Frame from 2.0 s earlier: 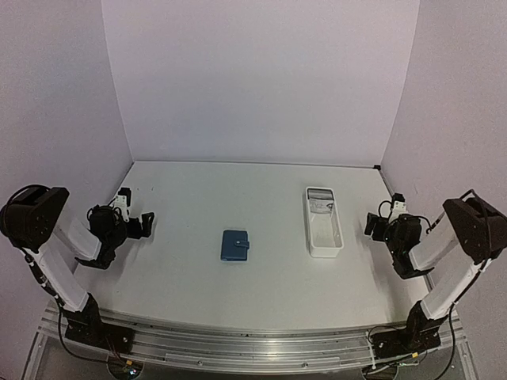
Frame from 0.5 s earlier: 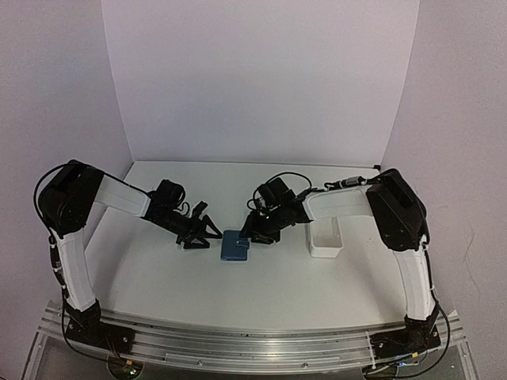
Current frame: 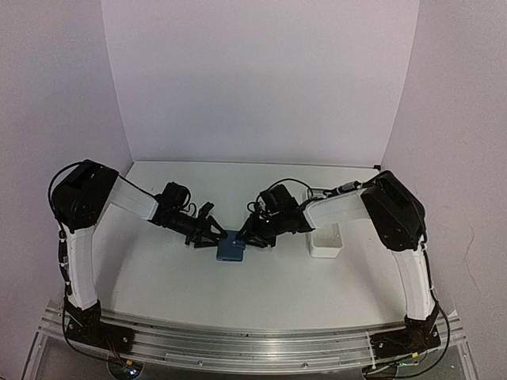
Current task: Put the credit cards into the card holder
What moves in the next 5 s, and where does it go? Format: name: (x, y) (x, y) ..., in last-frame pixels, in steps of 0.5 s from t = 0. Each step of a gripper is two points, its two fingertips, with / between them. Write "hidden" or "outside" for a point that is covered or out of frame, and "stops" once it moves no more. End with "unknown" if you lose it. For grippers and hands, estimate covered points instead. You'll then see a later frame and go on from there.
blue card holder: (231, 245) (230, 244) (227, 201) (223, 205) (221, 207) (221, 207) (223, 208) (225, 213) (229, 211) stops
robot's left gripper: (219, 244)/(227, 236) (223, 240)/(224, 239) (217, 197)/(218, 197) (216, 202)/(217, 202) (216, 202)/(217, 202) (217, 203)/(217, 203) (217, 204)/(218, 204) (217, 209)/(218, 209) (222, 206)/(222, 206) stops
robot's right gripper: (237, 237)/(244, 241) (236, 237)/(242, 241) (233, 204)/(244, 208) (223, 198)/(231, 199) (222, 207)/(230, 208) (227, 207)/(227, 207) (246, 217)/(246, 217) (256, 216)/(267, 214) (243, 209)/(255, 207) (245, 216)/(250, 216) (247, 217)/(251, 217)

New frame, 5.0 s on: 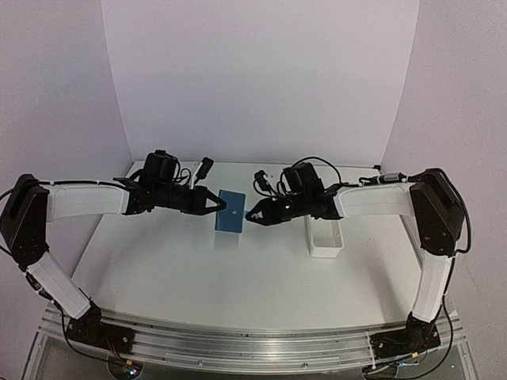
blue card holder: (231, 211) (231, 215) (232, 218) (236, 219) (223, 219) (220, 239) (225, 246) (231, 249) stops
robot's left gripper: (224, 206)/(224, 206) (209, 205)/(225, 204) (200, 198)/(213, 200) (215, 200)/(219, 231) (206, 209)/(212, 229) (206, 210)/(210, 231) (209, 227)/(213, 240) (195, 223)/(211, 224) (206, 242)/(212, 240) (209, 238)/(214, 236) (210, 239)/(215, 238)
robot's right gripper: (247, 217)/(251, 217) (250, 216)/(250, 216) (229, 198)/(229, 198) (235, 207)/(235, 207) (223, 206)/(223, 206) (228, 233)/(228, 233) (253, 256)/(253, 256) (262, 256)/(262, 256) (261, 254)/(261, 254) (259, 253)/(260, 253) (258, 232)/(269, 234)

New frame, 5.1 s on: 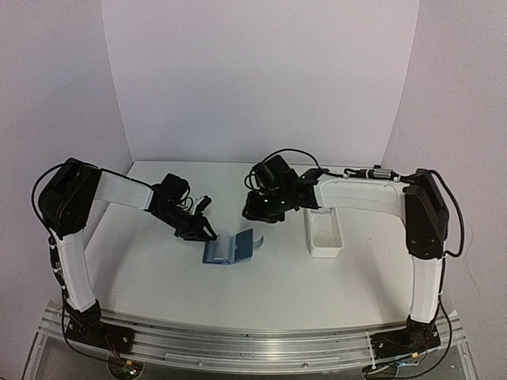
blue card holder: (229, 248) (230, 248) (230, 248) (230, 248) (230, 247) (231, 246) (236, 243) stops
robot's left gripper: (210, 240)/(215, 239) (204, 235)/(212, 234) (201, 241)/(214, 237) (201, 234)/(211, 228) (204, 250)/(213, 244) (213, 244)/(214, 244) (229, 235)/(229, 235) (226, 236)/(226, 236) (223, 237)/(223, 237) (213, 243)/(217, 243) (202, 233)/(207, 234)
robot's right gripper: (244, 214)/(255, 216) (231, 237)/(237, 238) (239, 247)/(244, 248) (239, 247)/(244, 249) (239, 247)/(243, 248) (239, 247)/(243, 248) (235, 246)/(241, 247) (247, 243)/(256, 245) (237, 221)/(240, 221) (245, 241)/(245, 241) (240, 238)/(240, 238)

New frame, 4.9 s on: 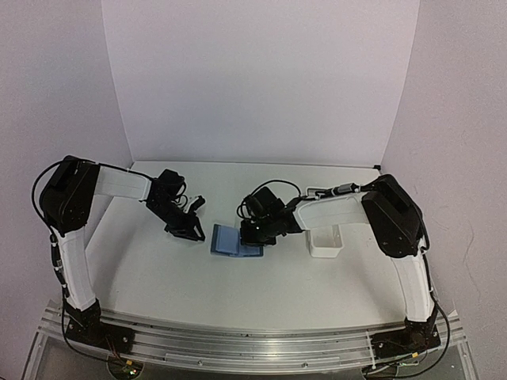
robot's left gripper: (198, 239)/(204, 239) (224, 228)/(227, 228) (226, 241)/(228, 241) (227, 239)/(230, 240) (229, 223)/(235, 225) (226, 195)/(239, 205) (224, 197)/(238, 207) (218, 200)/(232, 208) (218, 203)/(233, 209) (219, 207)/(233, 212) (219, 207)/(233, 212)
robot's right gripper: (243, 241)/(243, 241) (235, 234)/(235, 234) (244, 244)/(244, 244) (247, 242)/(247, 242) (238, 216)/(244, 218) (285, 156)/(310, 141) (318, 199)/(322, 177) (319, 209)/(318, 193) (319, 205)/(319, 192) (321, 204)/(320, 197) (321, 199)/(321, 198)

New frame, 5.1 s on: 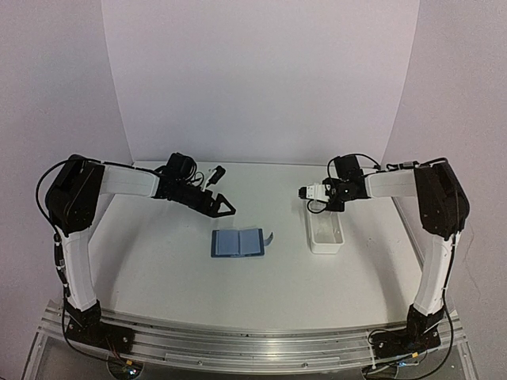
white patterned credit card: (322, 203) (322, 203) (322, 203) (322, 202) (321, 200) (320, 198) (318, 196) (318, 196) (318, 193) (317, 182) (302, 168)
robot's right gripper: (321, 199)/(321, 199) (322, 201)/(322, 200) (321, 203)/(321, 200) (321, 201)/(321, 201) (322, 199)/(322, 199) (321, 198)/(321, 196) (318, 199)/(318, 195) (319, 197)/(319, 196) (319, 197)/(319, 197) (319, 184)/(319, 184) (302, 161)/(302, 161)

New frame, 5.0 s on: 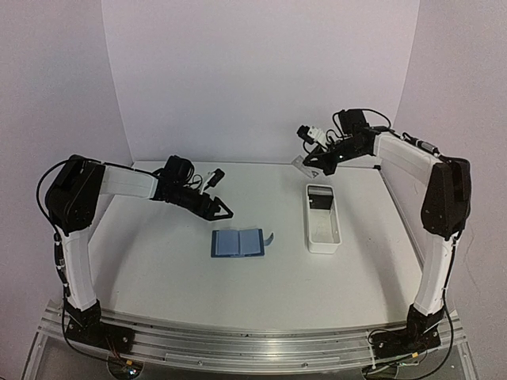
blue card holder: (238, 243) (238, 243) (238, 243) (238, 243) (238, 243) (239, 243) (239, 243) (239, 243) (245, 242) (250, 242) (251, 243)
white patterned credit card: (305, 166) (260, 188) (245, 222) (247, 225) (246, 233) (245, 235) (246, 237) (248, 240) (249, 240) (250, 242) (251, 244)
robot's left gripper: (219, 210)/(231, 215) (208, 214)/(222, 216) (195, 242)/(211, 237) (206, 245)/(218, 240) (210, 244)/(218, 240) (211, 244)/(218, 241) (212, 244)/(219, 240) (213, 243)/(219, 240) (220, 243)/(225, 239) (224, 245)/(224, 245) (224, 246)/(224, 246)
robot's right gripper: (304, 164)/(304, 164) (261, 176)/(261, 176) (249, 217)/(249, 217) (251, 219)/(251, 219) (250, 226)/(250, 226) (249, 229)/(249, 229) (249, 232)/(249, 232) (253, 234)/(253, 234) (253, 233)/(253, 233) (254, 237)/(254, 237) (255, 240)/(255, 240)

